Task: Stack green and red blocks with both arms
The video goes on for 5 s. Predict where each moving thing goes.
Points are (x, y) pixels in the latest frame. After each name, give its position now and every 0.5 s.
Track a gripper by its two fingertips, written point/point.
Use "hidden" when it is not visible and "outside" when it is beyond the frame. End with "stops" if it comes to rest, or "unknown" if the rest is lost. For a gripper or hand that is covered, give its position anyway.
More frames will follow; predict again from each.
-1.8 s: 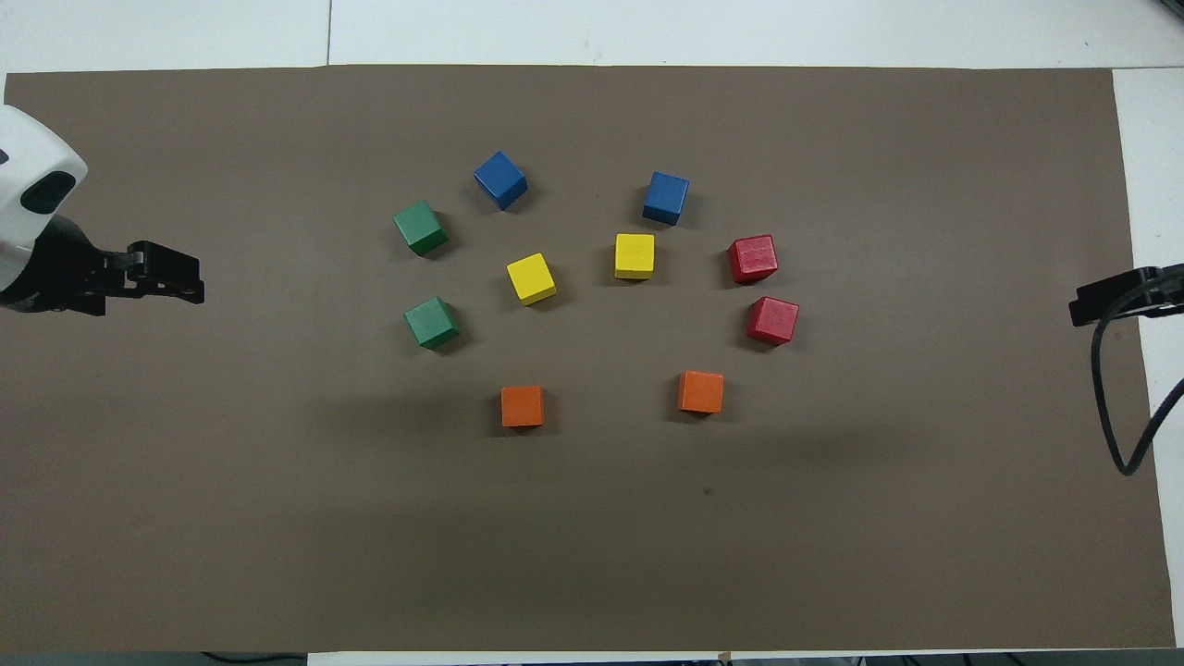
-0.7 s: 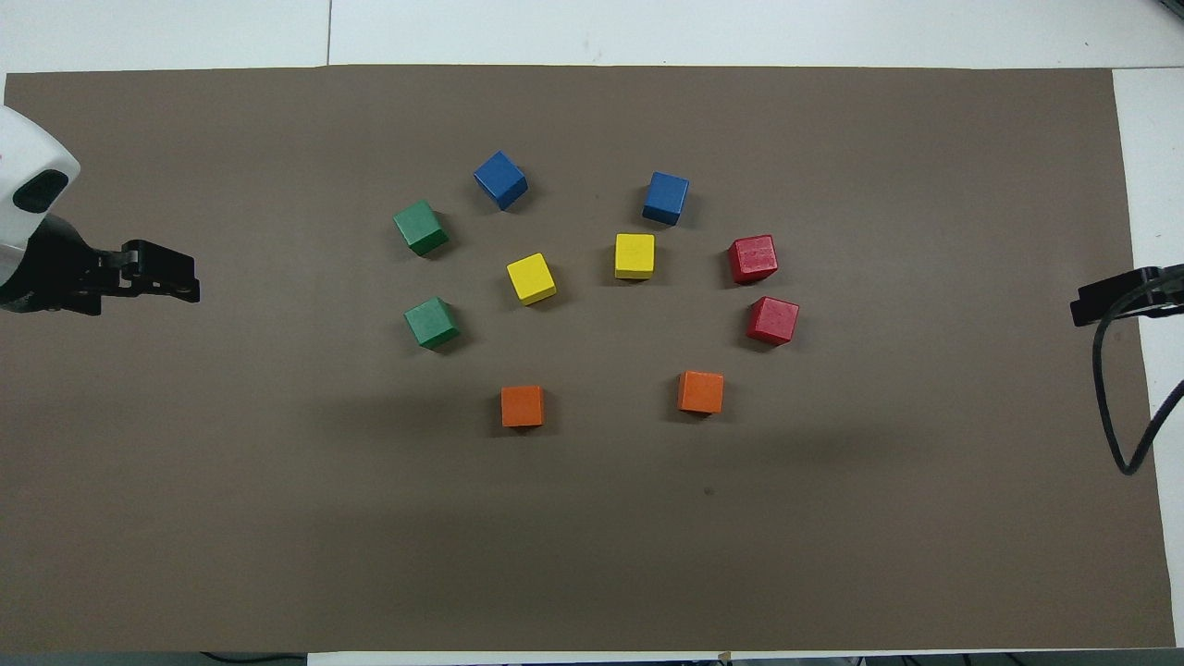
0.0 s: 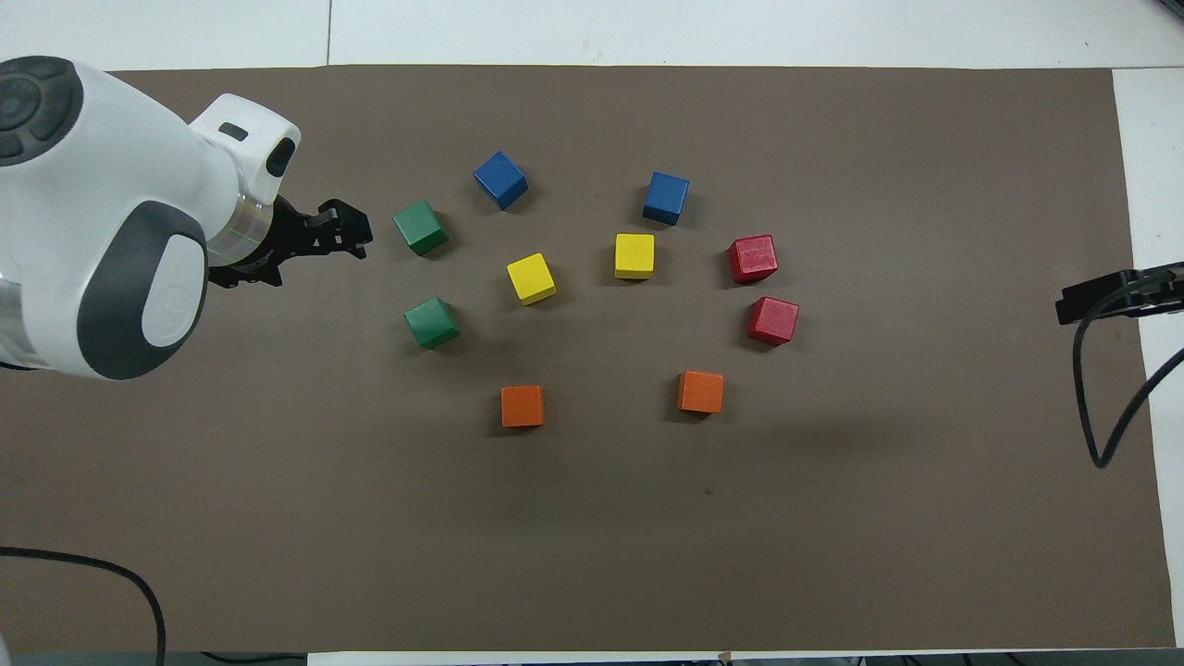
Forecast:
green block: (433, 324) (433, 324) (433, 324) (433, 324) (433, 324) (434, 325) (347, 317) (257, 298) (220, 284) (229, 282) (239, 286)
robot's left gripper: (355, 247)/(278, 273) (425, 264)/(362, 297) (449, 287)/(388, 316) (459, 301)/(401, 331) (460, 303)/(403, 333) (456, 309)/(409, 333) (376, 313)/(337, 322) (252, 294)/(211, 297) (247, 283)/(208, 283) (252, 281)/(214, 284) (255, 281)/(218, 287)
robot's right gripper: (1164, 301)/(1065, 311) (1043, 291)/(957, 296) (911, 288)/(834, 289) (831, 284)/(760, 282) (829, 283)/(760, 278) (826, 292)/(758, 288) (820, 306)/(754, 302) (810, 313)/(744, 310) (809, 320)/(744, 316) (806, 321)/(742, 318) (791, 322)/(754, 321)

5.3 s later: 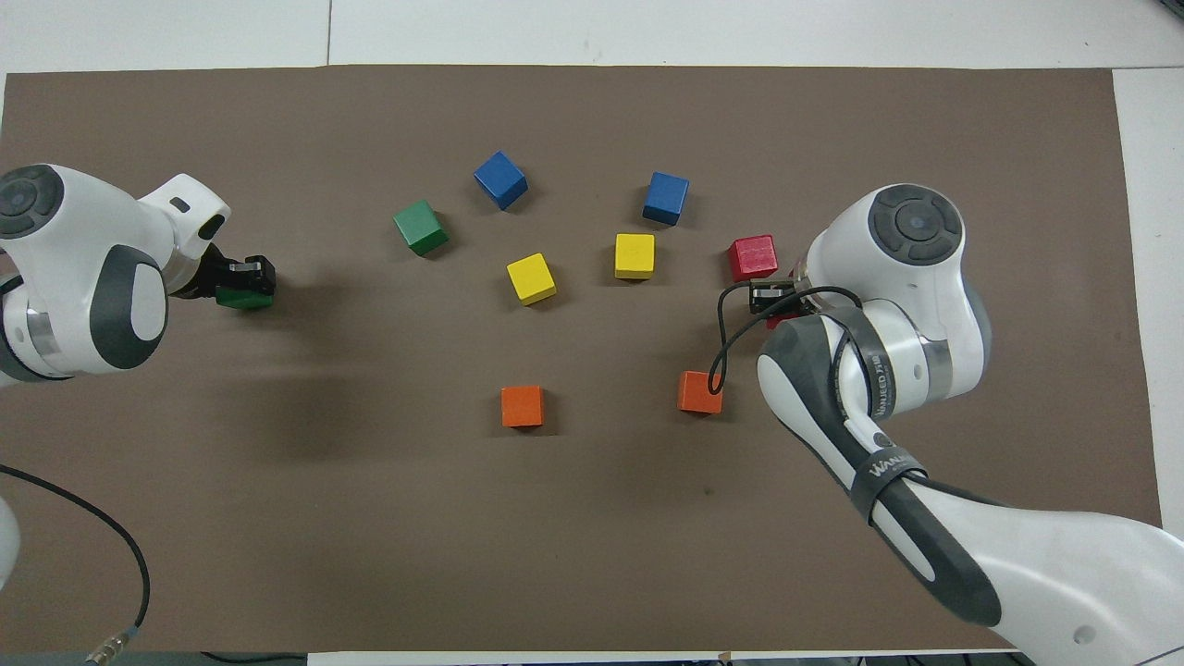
green block: (420, 228) (420, 228) (420, 228) (420, 228) (420, 228) (420, 228) (420, 228) (421, 229) (416, 234) (349, 245) (215, 259)
red block: (788, 309) (856, 303) (948, 298) (945, 304) (944, 307) (945, 309) (945, 309) (945, 309) (945, 309) hidden (945, 309)
robot's left gripper: (263, 285)/(226, 290) (266, 288)/(225, 292) (263, 250)/(196, 259) (350, 187)/(285, 210) (425, 181)/(366, 215) (439, 184)/(384, 219) (438, 200)/(384, 233) (442, 209)/(389, 241) (436, 217)/(401, 240) (367, 209)/(330, 228) (219, 247)/(175, 255)
robot's right gripper: (807, 310)/(768, 309) (938, 284)/(898, 284) (969, 302)/(930, 303) (961, 306)/(923, 309) (960, 308)/(923, 312) (960, 310)/(923, 314) (971, 308)/(916, 314) (981, 297)/(916, 302) (969, 235)/(894, 242) (899, 198)/(822, 207) (852, 188)/(778, 200)

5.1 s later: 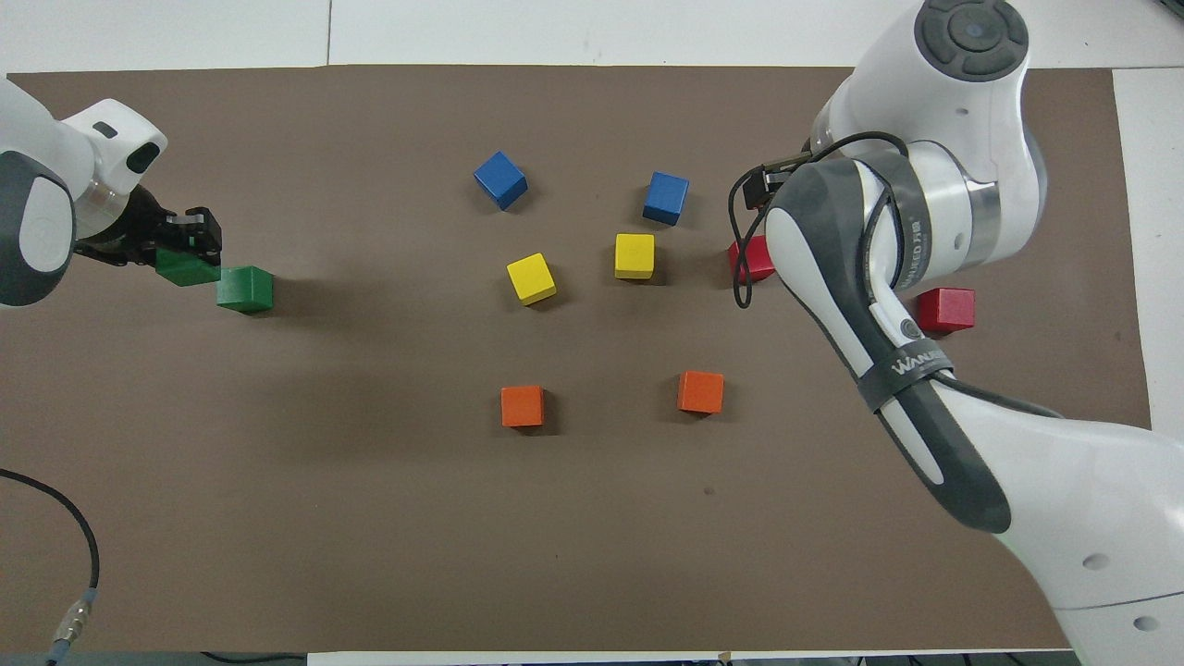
green block: (185, 263) (198, 274) (207, 272) (211, 273) (215, 274) stops
red block: (753, 259) (753, 259) hidden hidden (753, 259) (753, 259) (753, 259) (840, 266) (975, 276) (983, 296) (982, 299)
robot's left gripper: (207, 257)/(164, 264) (222, 270)/(180, 274) (228, 266)/(188, 272) (236, 268)/(197, 272) (235, 269)/(196, 273) (235, 273)/(197, 277) (236, 274)/(196, 278) (243, 269)/(176, 276) (205, 270)/(131, 279) (145, 299)/(58, 308) (156, 305)/(70, 312)
robot's right gripper: (833, 191)/(760, 204) (808, 207)/(739, 219) (798, 231)/(732, 242) (796, 249)/(732, 260) (775, 257)/(712, 267) (780, 257)/(718, 266) (768, 259)/(732, 264) (875, 218)/(833, 220) (997, 275)/(953, 274) (1001, 301)/(959, 299) (1010, 302)/(968, 300)

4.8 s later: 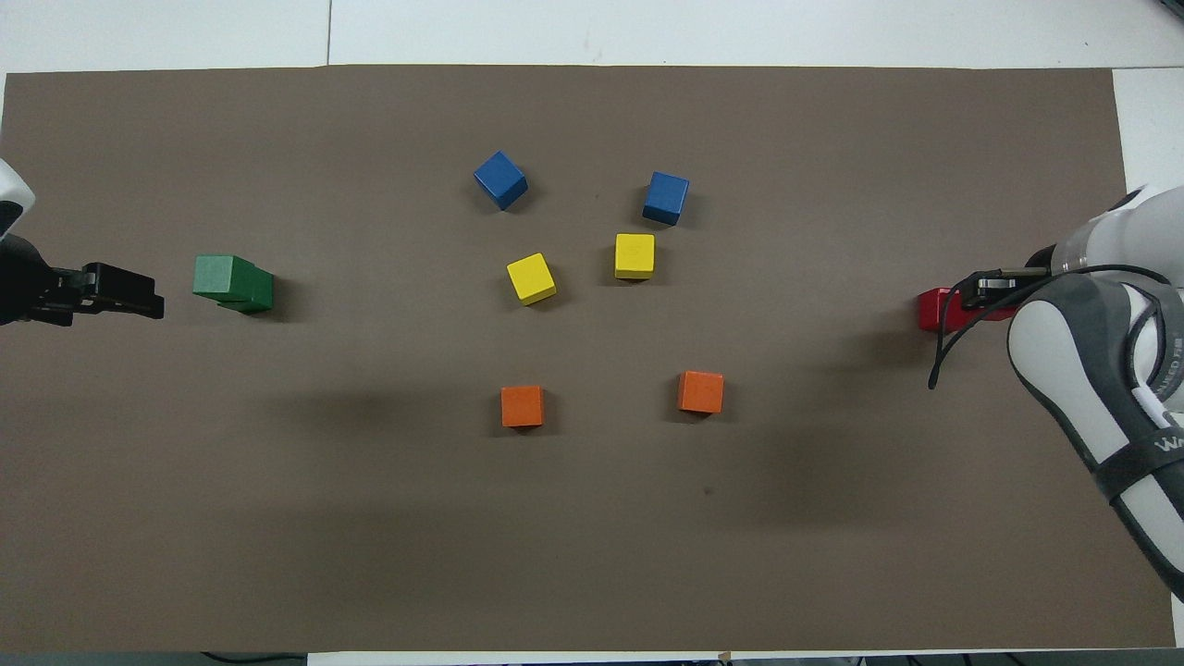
robot's left gripper: (151, 306)/(64, 314) (169, 307)/(83, 313) (165, 308)/(79, 314) (166, 306)/(78, 312) (155, 297)/(62, 303) (149, 290)/(54, 296) (145, 291)/(49, 296) stops
robot's right gripper: (1008, 303)/(966, 300) (1003, 300)/(962, 298) (996, 300)/(955, 298) (988, 304)/(948, 302) (985, 305)/(945, 304) (984, 305)/(945, 304) (987, 305)/(941, 303) (995, 304)/(925, 301) (1003, 283)/(932, 281) (1048, 247)/(967, 246) (1119, 279)/(1025, 281)

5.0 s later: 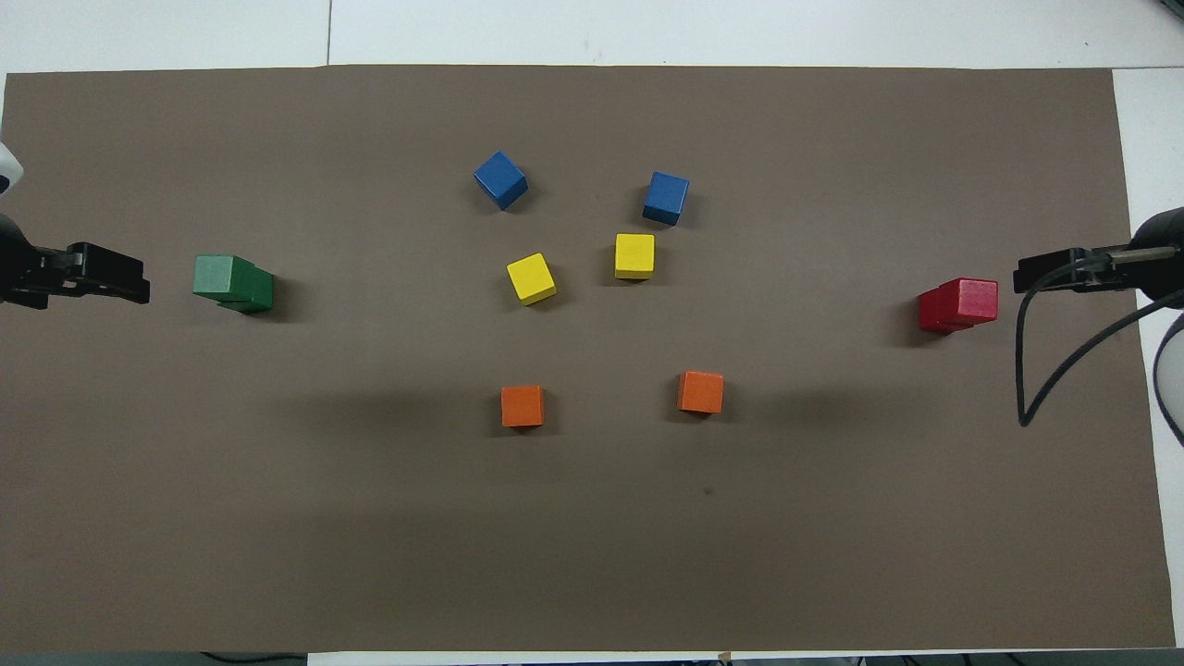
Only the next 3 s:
robot's right gripper: (1115, 279)/(1021, 281) (1149, 272)/(1050, 275) (1165, 263)/(1065, 268) (1179, 257)/(1076, 264) (1167, 263)/(1065, 270) outside/(1086, 270) outside/(1089, 270)

